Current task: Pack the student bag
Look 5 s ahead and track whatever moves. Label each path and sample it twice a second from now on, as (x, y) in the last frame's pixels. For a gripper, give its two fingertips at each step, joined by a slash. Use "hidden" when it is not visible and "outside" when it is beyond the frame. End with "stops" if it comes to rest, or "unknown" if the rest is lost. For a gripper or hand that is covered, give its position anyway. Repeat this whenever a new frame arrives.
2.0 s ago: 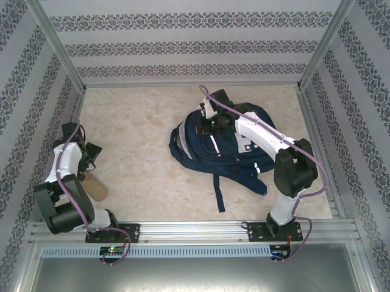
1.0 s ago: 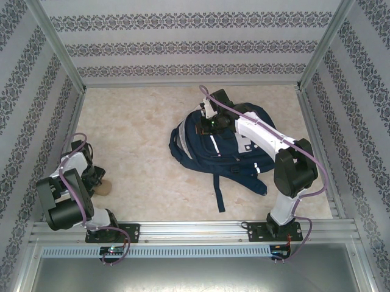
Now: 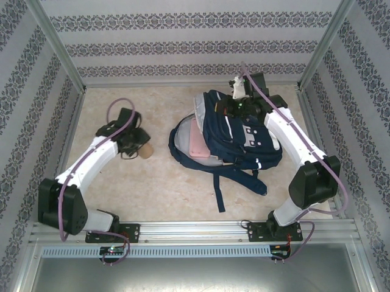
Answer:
navy blue backpack: (227, 135) (227, 134) (227, 135) (227, 136) (225, 140) (228, 139) (204, 131) (184, 126) (178, 129) (175, 131) (175, 131)
tan glasses case: (141, 147) (200, 144) (202, 142) (205, 141) hidden hidden hidden hidden hidden hidden hidden
flat white stationery packet: hidden hidden hidden hidden (199, 112) (201, 110) (168, 111) (135, 115) (117, 124) (106, 129) hidden
robot's left gripper: (135, 148)/(145, 140) (195, 142)/(207, 137) (199, 143)/(217, 137) (174, 136)/(192, 129) (163, 136)/(178, 133) (176, 130)/(176, 130) (158, 146)/(158, 145) (171, 171)/(171, 171) (185, 166)/(198, 166) (147, 143)/(160, 139) (112, 139)/(123, 132)
robot's right gripper: (216, 109)/(217, 109) (221, 108)/(222, 108) (222, 110)/(223, 111) (219, 111)/(221, 112) (206, 128)/(212, 130) (211, 163)/(217, 164) (211, 155)/(217, 156) (207, 130)/(213, 131) (214, 128)/(221, 130) (203, 144)/(211, 144) (196, 138)/(203, 138)

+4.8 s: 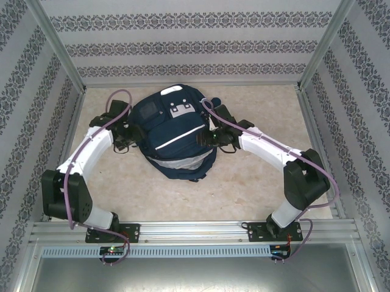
flat white stationery packet: hidden (107, 128) (111, 146) (123, 168) (136, 187) (136, 187) (137, 186) (156, 178) (200, 162) (235, 149) (236, 152)
robot's left gripper: (128, 144)/(140, 138) (104, 124)/(112, 116) (103, 135)/(110, 127) (121, 180)/(127, 171) (124, 184)/(128, 178) (125, 192)/(128, 189) (125, 193)/(128, 189) (124, 170)/(128, 164) (162, 136)/(172, 135) (176, 137)/(187, 143) (182, 139)/(195, 148)
robot's right gripper: (200, 140)/(208, 141) (190, 141)/(198, 140) (188, 142)/(196, 141) (179, 147)/(186, 145) (153, 163)/(161, 160) (143, 178)/(150, 176) (137, 181)/(139, 181) (147, 164)/(147, 164) (207, 138)/(208, 138) (239, 146)/(240, 146) (239, 149)/(240, 149)

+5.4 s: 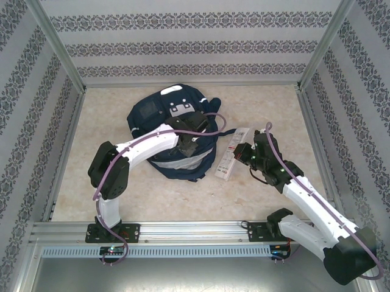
navy blue backpack: (175, 131) (176, 131) (178, 133) (179, 133) (179, 133) (178, 132) (179, 131) (182, 126) stops
flat white stationery packet: (233, 153) (211, 149) hidden hidden hidden hidden hidden hidden hidden hidden hidden
pink pencil case: hidden (182, 150) (186, 151) (189, 151) (190, 150) hidden hidden hidden hidden hidden hidden
robot's left gripper: (181, 144)/(186, 148) (181, 121)/(182, 121) (179, 113)/(179, 113) (180, 113)/(180, 114) (179, 113)/(192, 117) (142, 134)/(155, 132) (134, 157)/(145, 151) (144, 159)/(154, 152) (150, 157)/(154, 154) (153, 152)/(153, 152) (153, 152)/(154, 152)
robot's right gripper: (236, 149)/(236, 149) (217, 144)/(217, 144) (193, 127)/(193, 127) (183, 116)/(189, 123) (211, 134)/(218, 139) (198, 142)/(205, 143) (193, 145)/(200, 146) (202, 128)/(210, 129) (174, 155)/(182, 153) (156, 167)/(165, 166) (159, 162)/(166, 163)

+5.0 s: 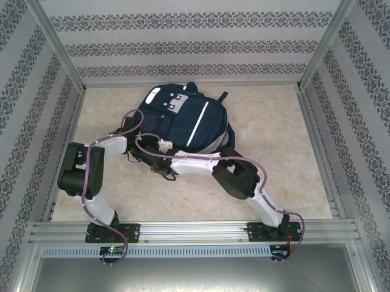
navy blue backpack: (183, 123) (183, 123) (183, 123) (178, 123) (172, 123) (170, 123) (169, 123) (165, 122) (161, 126) (163, 124) (166, 121)
robot's left gripper: (153, 152)/(154, 152) (153, 152)/(154, 152) (153, 152)/(153, 151) (146, 149)/(146, 149) (132, 143)/(134, 141) (156, 154)/(163, 147) (178, 163)/(185, 155) (173, 159)/(173, 159) (133, 154)/(133, 153) (161, 156)/(162, 156) (170, 156)/(170, 156)
robot's right gripper: (159, 162)/(166, 163) (163, 162)/(165, 162) (166, 162)/(166, 162) (183, 165)/(184, 165) (198, 160)/(199, 160) (193, 156)/(194, 156) (192, 156)/(193, 156) (193, 154)/(194, 154) (196, 152)/(196, 152) (181, 154)/(185, 154) (176, 162)/(181, 162)

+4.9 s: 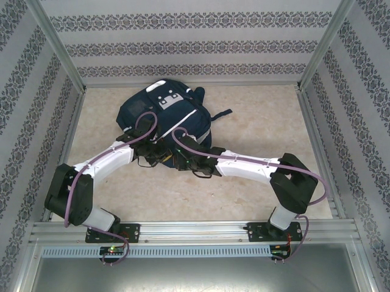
robot's left gripper: (170, 156)/(170, 156) (170, 156)/(170, 155) (171, 155)/(171, 155) (171, 155)/(171, 155) (155, 152)/(155, 152) (130, 147)/(132, 144) (158, 159)/(164, 151) (166, 163)/(172, 155) (162, 156)/(162, 156) (135, 156)/(135, 156) (137, 158)/(137, 157)
robot's right gripper: (177, 161)/(182, 161) (174, 161)/(180, 161) (179, 160)/(182, 160) (180, 158)/(181, 158) (194, 156)/(194, 156) (186, 156)/(186, 156) (184, 157)/(185, 157) (184, 158)/(185, 158) (187, 157)/(187, 157) (211, 146)/(211, 146) (178, 153)/(184, 152)

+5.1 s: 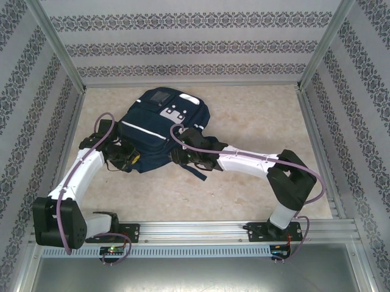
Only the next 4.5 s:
navy blue backpack: (163, 128) (163, 128) (163, 128) (163, 128) (165, 127) (166, 126) (168, 127) (172, 130) stops
robot's left gripper: (137, 158)/(137, 158) (137, 161)/(138, 161) (136, 159)/(136, 159) (136, 159)/(136, 159) (136, 158)/(136, 158) (133, 155)/(134, 155) (166, 159)/(166, 159) (176, 154)/(195, 145) (101, 145)/(123, 136) (101, 148)/(121, 142)
robot's right gripper: (175, 155)/(181, 153) (170, 163)/(176, 161) (167, 163)/(173, 162) (167, 160)/(167, 160) (180, 159)/(181, 159) (208, 141)/(208, 141) (211, 123)/(217, 123) (224, 120)/(245, 123) (247, 138)/(270, 139) (253, 135)/(274, 135)

